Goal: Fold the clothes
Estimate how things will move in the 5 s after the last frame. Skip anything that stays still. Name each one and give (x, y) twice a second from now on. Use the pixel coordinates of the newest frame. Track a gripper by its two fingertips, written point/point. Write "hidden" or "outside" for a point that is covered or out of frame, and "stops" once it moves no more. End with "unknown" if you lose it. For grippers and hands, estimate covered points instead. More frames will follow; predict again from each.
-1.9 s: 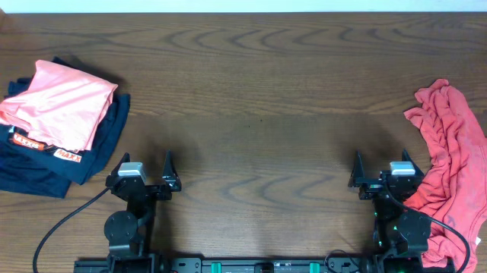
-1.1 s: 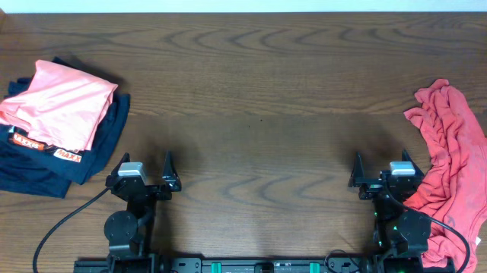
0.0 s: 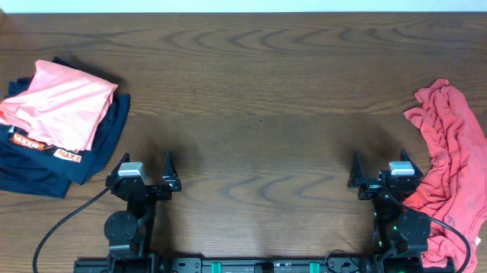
red t-shirt: (449, 176) (449, 176) (449, 176) (449, 176) (449, 176) (448, 176) (437, 171) (399, 144) (361, 117) (353, 112) (353, 112)
robot's left gripper: (130, 156)/(169, 154) (131, 157)/(169, 154) (147, 163)/(181, 157) (148, 168)/(182, 157) (148, 169)/(183, 158) (148, 167)/(183, 156) (148, 167)/(183, 156) (147, 160)/(182, 150) (147, 146)/(181, 136) (166, 135)/(197, 126) (250, 139)/(279, 142)
robot's right gripper: (356, 152)/(399, 151) (352, 157)/(391, 159) (362, 163)/(404, 170) (377, 182)/(416, 199) (391, 208)/(404, 219) (389, 205)/(411, 223) (400, 199)/(417, 215) (387, 175)/(387, 175) (299, 107)/(318, 107) (364, 132)/(396, 145) (377, 154)/(411, 172)

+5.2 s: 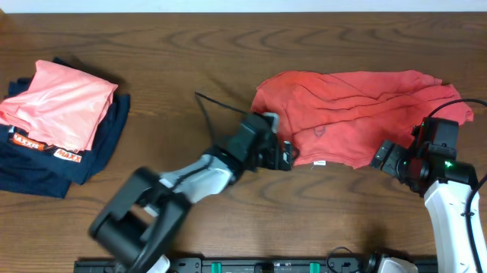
red t-shirt: (353, 112) (356, 111) (291, 93) (277, 89) (277, 89) (277, 89) (277, 89) (277, 89) (277, 89) (276, 89) (272, 91)
robot's left gripper: (275, 148)/(302, 153) (268, 135)/(269, 135) (177, 71)/(195, 62) (254, 113)/(281, 111) (299, 145)/(323, 140) (300, 144)/(322, 137) (311, 133)/(328, 127) (304, 138)/(322, 132) (304, 133)/(321, 127) (309, 132)/(315, 130) (296, 114)/(297, 114)

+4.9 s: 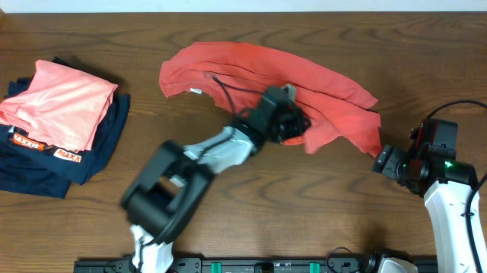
red t-shirt: (275, 89) (259, 95) (243, 118) (243, 118) (244, 117) (247, 114) (253, 105) stops
robot's left gripper: (311, 121)/(311, 121) (172, 117)/(173, 117) (117, 130)/(118, 130) (117, 131)/(117, 130) (117, 131)/(118, 130) (117, 131)/(118, 130) (117, 131)/(118, 130) (117, 131)/(118, 131) (117, 131)/(118, 131) (117, 131)/(118, 131) (127, 126)/(127, 126)
robot's right gripper: (379, 160)/(410, 176) (367, 158)/(391, 169) (333, 149)/(356, 156) (316, 154)/(338, 160) (305, 148)/(324, 152) (357, 111)/(359, 112) (360, 127)/(386, 135) (333, 151)/(357, 160) (336, 140)/(356, 152) (339, 146)/(342, 148) (377, 139)/(377, 139)

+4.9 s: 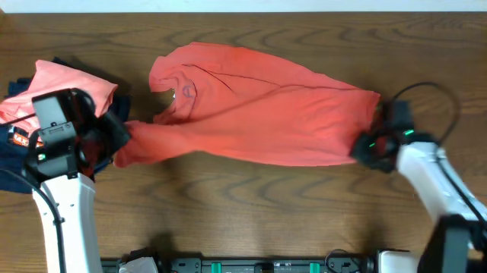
red t-shirt: (253, 111) (263, 93) (259, 115) (279, 79) (300, 44) (340, 50) (353, 69) (355, 73) (355, 73) (355, 73) (347, 77)
robot's left gripper: (122, 129)/(122, 129) (102, 82)/(102, 81) (47, 60)/(48, 60) (99, 3)/(100, 2) outside outside (198, 50)/(200, 50) (253, 91)/(277, 94) (275, 108)/(297, 113) (302, 107)/(305, 107) (264, 98)/(264, 98)
robot's right gripper: (359, 153)/(359, 153) (451, 99)/(451, 99) outside (485, 49)/(485, 49) outside outside (479, 102)/(479, 102) (480, 105)/(480, 105) (479, 105)/(479, 105) (477, 105)/(477, 105) (474, 107)/(474, 107)

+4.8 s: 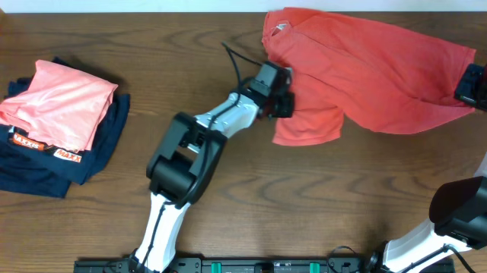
red t-shirt: (355, 73) (336, 84) (319, 96) (304, 100) (292, 100) (293, 115) (310, 129) (297, 8) (295, 41) (306, 115) (305, 118)
robot's left gripper: (290, 106)/(291, 106) (232, 101)/(233, 101) (199, 108)/(200, 108) (191, 119)/(192, 119) (146, 59)/(147, 60) (102, 53)/(104, 53) (180, 16)/(181, 16) outside (169, 57)/(170, 57) (195, 169)/(196, 169) (192, 183)/(192, 183)
robot's right gripper: (477, 105)/(477, 105) (467, 122)/(467, 122) (468, 132)/(468, 132) (437, 146)/(437, 146) outside outside (477, 37)/(477, 37) outside (472, 88)/(472, 88) (451, 167)/(451, 167) (454, 186)/(454, 186)

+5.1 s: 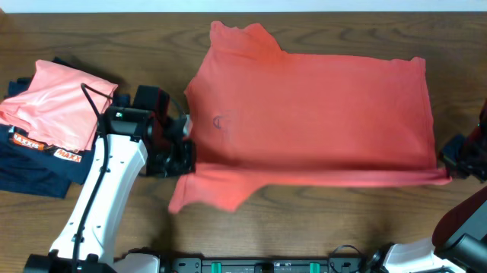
red t-shirt: (304, 118) (301, 108) (301, 106) (301, 106) (309, 124) (310, 138) stops
robot's left gripper: (194, 169)/(195, 169) (198, 119)/(199, 119) (192, 115)/(209, 109) (186, 145)/(205, 137) (195, 162)/(195, 162) (190, 184)/(191, 183) (184, 173)/(190, 171) (183, 166)/(190, 163) (183, 161)/(190, 158) (184, 118)/(191, 116) (198, 114)/(205, 113)
robot's right gripper: (453, 175)/(453, 175) (433, 134)/(433, 134) (421, 118)/(439, 130) (411, 155)/(428, 167) (421, 185)/(422, 187) (427, 206)/(439, 216) (421, 181)/(439, 197) (414, 180)/(431, 196) (423, 173)/(423, 173) (422, 147)/(430, 157) (427, 167)/(435, 175)

